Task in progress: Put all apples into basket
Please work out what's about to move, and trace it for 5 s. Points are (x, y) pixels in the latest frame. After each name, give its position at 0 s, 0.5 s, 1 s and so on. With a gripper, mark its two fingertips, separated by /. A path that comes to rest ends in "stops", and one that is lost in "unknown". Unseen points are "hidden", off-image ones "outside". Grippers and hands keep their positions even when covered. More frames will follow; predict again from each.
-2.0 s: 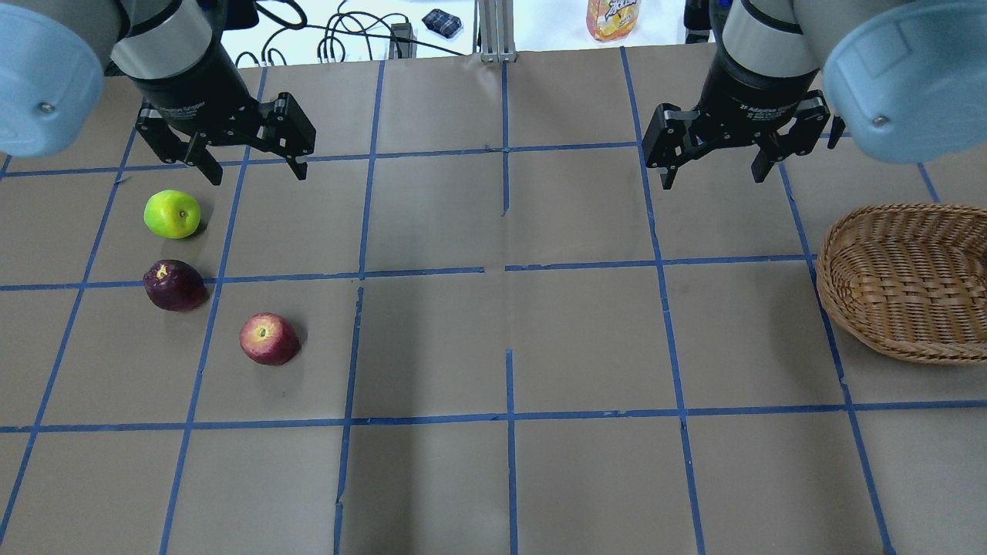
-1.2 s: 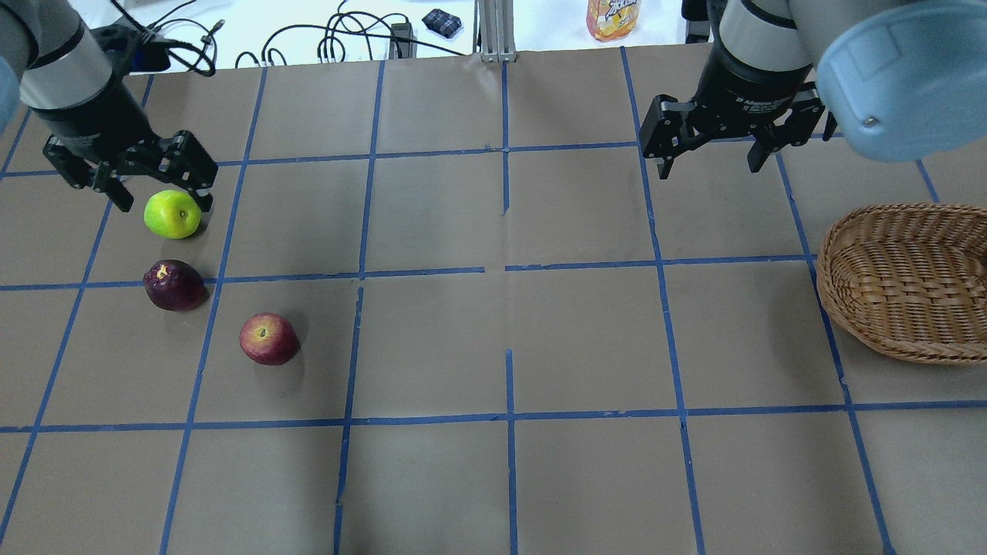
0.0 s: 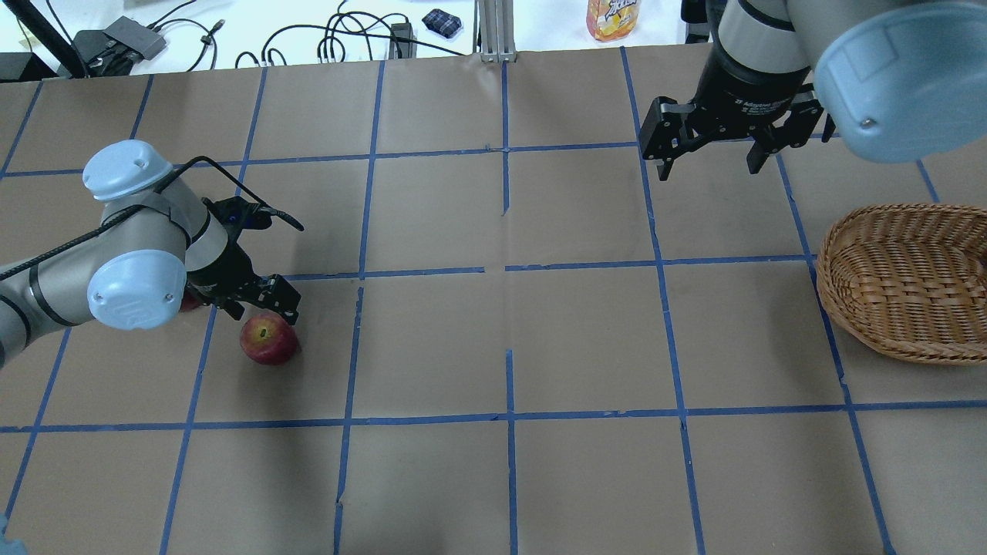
red apple: (268, 338) (266, 340) (271, 301) (431, 261) (494, 265) (495, 261) (495, 261) (495, 261) (496, 262) (513, 247) (665, 206)
dark purple apple: (174, 285) hidden (179, 285) (179, 285) hidden (178, 285) (174, 285) (174, 285) (174, 285) (170, 288) (252, 231)
robot's left gripper: (243, 315)/(293, 319) (245, 332)/(293, 336) (256, 294)/(300, 299) (408, 250)/(453, 246) (469, 257)/(515, 252) (407, 214)/(460, 207) (213, 208)/(267, 212) (129, 243)/(180, 247) (152, 262)/(199, 262) (156, 278)/(192, 278) (229, 219)/(267, 214)
robot's right gripper: (664, 174)/(746, 168) (664, 174)/(746, 168) (664, 174)/(746, 169) (664, 175)/(747, 169) (663, 175)/(746, 170) (635, 180)/(713, 175) (522, 209)/(587, 209) (475, 254)/(532, 254) (473, 260)/(524, 260) (485, 242)/(531, 244) (631, 199)/(683, 196)

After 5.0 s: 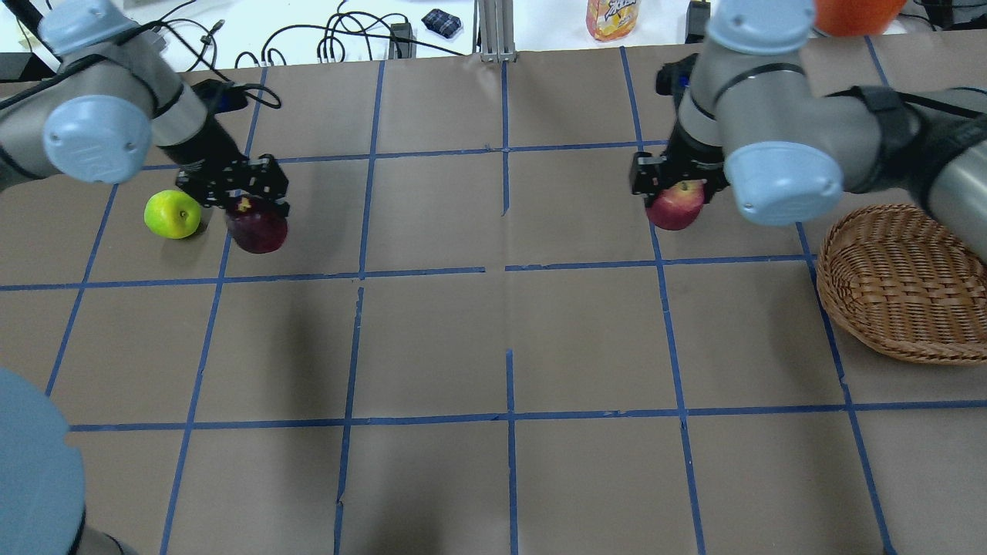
red apple: (676, 204) (846, 239) (961, 259) (970, 262) (963, 267) (956, 271) (956, 271) hidden hidden hidden (956, 271)
dark purple apple: (258, 227) (424, 237) (510, 251) (509, 247) (509, 247) (509, 247) (509, 247) (509, 247) (514, 248) (517, 248) (551, 228)
green apple: (173, 214) (173, 214) (173, 214) (173, 214) (173, 214) (173, 214) (173, 214) (174, 213) (182, 198) (252, 202) (344, 224)
robot's left gripper: (243, 218)/(281, 212) (432, 221)/(471, 212) (481, 244)/(527, 231) (411, 197)/(465, 185) (236, 154)/(290, 151) (145, 167)/(190, 172) (147, 182)/(185, 188) (155, 204)/(189, 206) (162, 197)/(190, 195) (239, 194)/(273, 186) (318, 220)/(356, 208)
robot's right gripper: (646, 201)/(698, 199) (831, 247)/(883, 239) (945, 265)/outside (970, 268)/outside (968, 258)/outside (817, 220)/(875, 204) (626, 221)/(688, 222) (501, 216)/(558, 222) (490, 241)/(544, 244) (495, 251)/(546, 252) (512, 229)/(558, 228)

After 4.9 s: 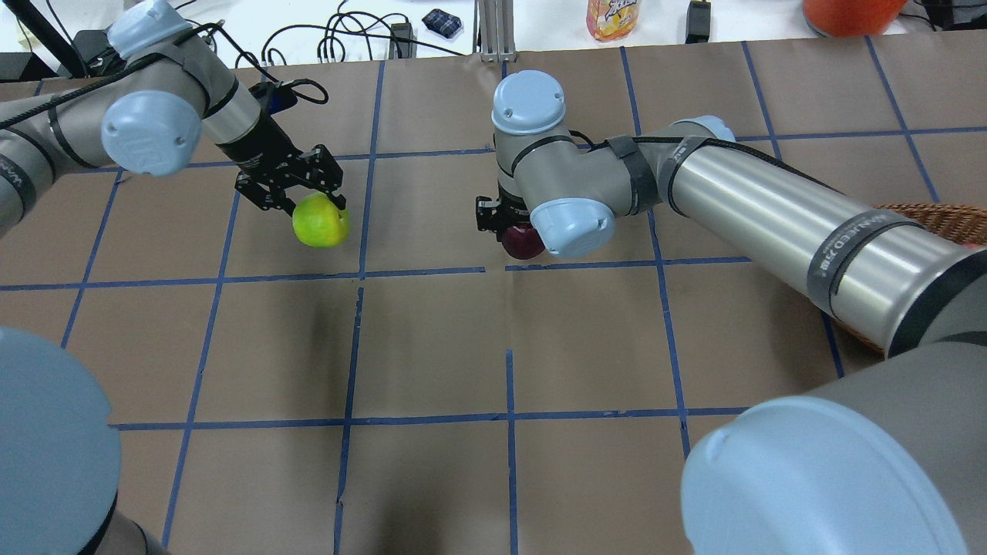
dark purple apple: (523, 236) (655, 201) (833, 231) (919, 256) (935, 259) (923, 261) (920, 261) (919, 261) hidden hidden (919, 261)
green apple: (321, 222) (431, 230) (508, 248) (498, 248) stops
robot's left gripper: (302, 218)/(340, 206) (402, 226)/(442, 212) (487, 243)/(527, 231) (445, 213)/(499, 200) (331, 152)/(398, 143) (222, 155)/(303, 149) (217, 163)/(295, 152) stops
robot's right gripper: (504, 237)/(549, 237) (614, 200)/(663, 194) (795, 234)/(846, 221) (898, 263)/(944, 250) (906, 267)/(950, 253) (910, 266)/(964, 249) (845, 243)/(902, 226) (657, 206)/(719, 206) (516, 201)/(574, 201) (472, 232)/(527, 231) (460, 248)/(512, 245)

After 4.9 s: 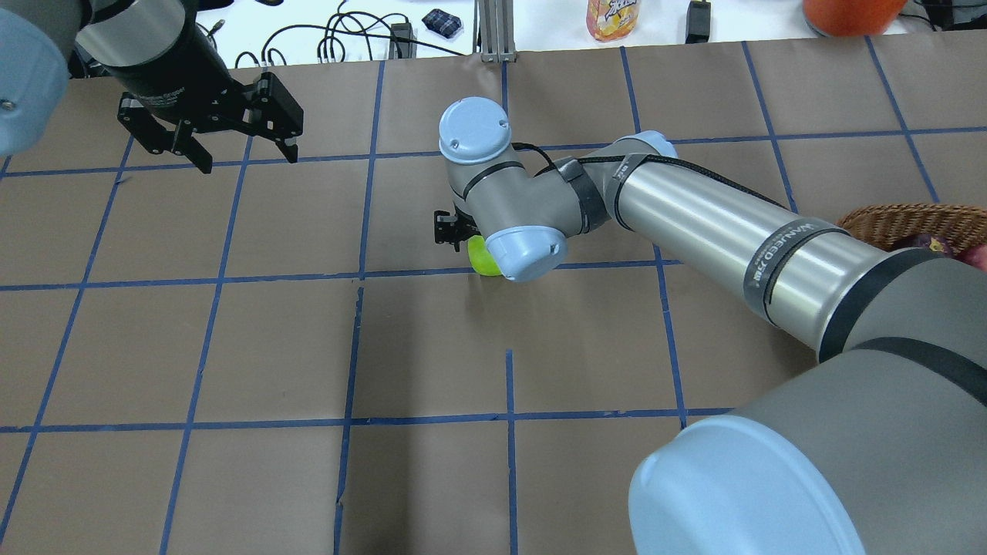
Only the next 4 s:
green apple: (492, 251) (515, 248) (657, 221) (792, 225) (892, 267) (871, 286) (871, 294) stops
robot's right gripper: (460, 246)/(513, 243) (475, 247)/(518, 243) (595, 193)/(641, 188) (766, 224)/(814, 215) (856, 264)/(902, 254) (865, 255)/(926, 241) (855, 201)/(927, 188) (757, 163)/(836, 150) (673, 147)/(754, 143)

